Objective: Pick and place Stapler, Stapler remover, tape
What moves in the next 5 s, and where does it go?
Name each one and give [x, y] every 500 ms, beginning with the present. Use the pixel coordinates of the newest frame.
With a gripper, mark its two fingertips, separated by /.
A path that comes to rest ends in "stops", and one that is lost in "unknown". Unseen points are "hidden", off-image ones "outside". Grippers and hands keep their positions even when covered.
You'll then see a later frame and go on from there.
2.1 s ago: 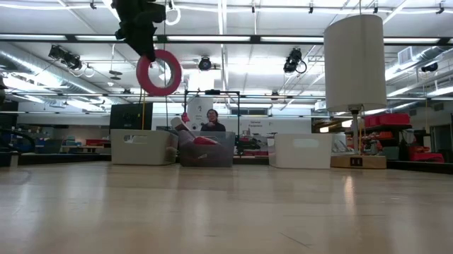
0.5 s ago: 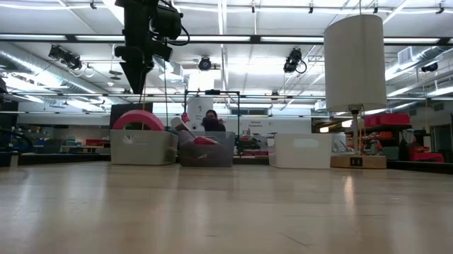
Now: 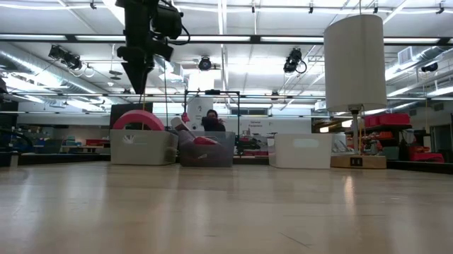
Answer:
robot's left gripper: [141, 93]/[137, 93] [163, 73]/[164, 70] [186, 34]/[186, 33] [224, 3]/[224, 3] outside [221, 2]/[221, 2] [174, 34]/[174, 34] [150, 51]/[150, 51] [148, 59]/[148, 59] [145, 49]/[145, 49] [131, 36]/[131, 36]
robot's right gripper: outside outside outside outside [298, 11]/[298, 11] [318, 21]/[318, 21] [329, 38]/[329, 38] [336, 34]/[336, 34] stops

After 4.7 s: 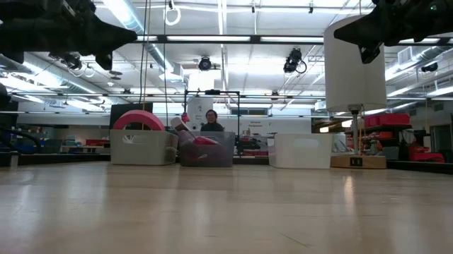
robot's left gripper: [139, 39]/[139, 39] [131, 43]/[131, 43] [129, 65]/[129, 65] [118, 60]/[118, 60] [115, 60]/[114, 58] [113, 56]/[111, 55] stops
robot's right gripper: [335, 35]/[335, 36] [335, 35]/[335, 36] [335, 35]/[335, 36] [335, 35]/[335, 36] [335, 35]/[335, 36] [335, 35]/[335, 36] [335, 35]/[335, 36] [342, 19]/[342, 20] [353, 38]/[353, 39] [356, 62]/[356, 62] [357, 65]/[357, 66]

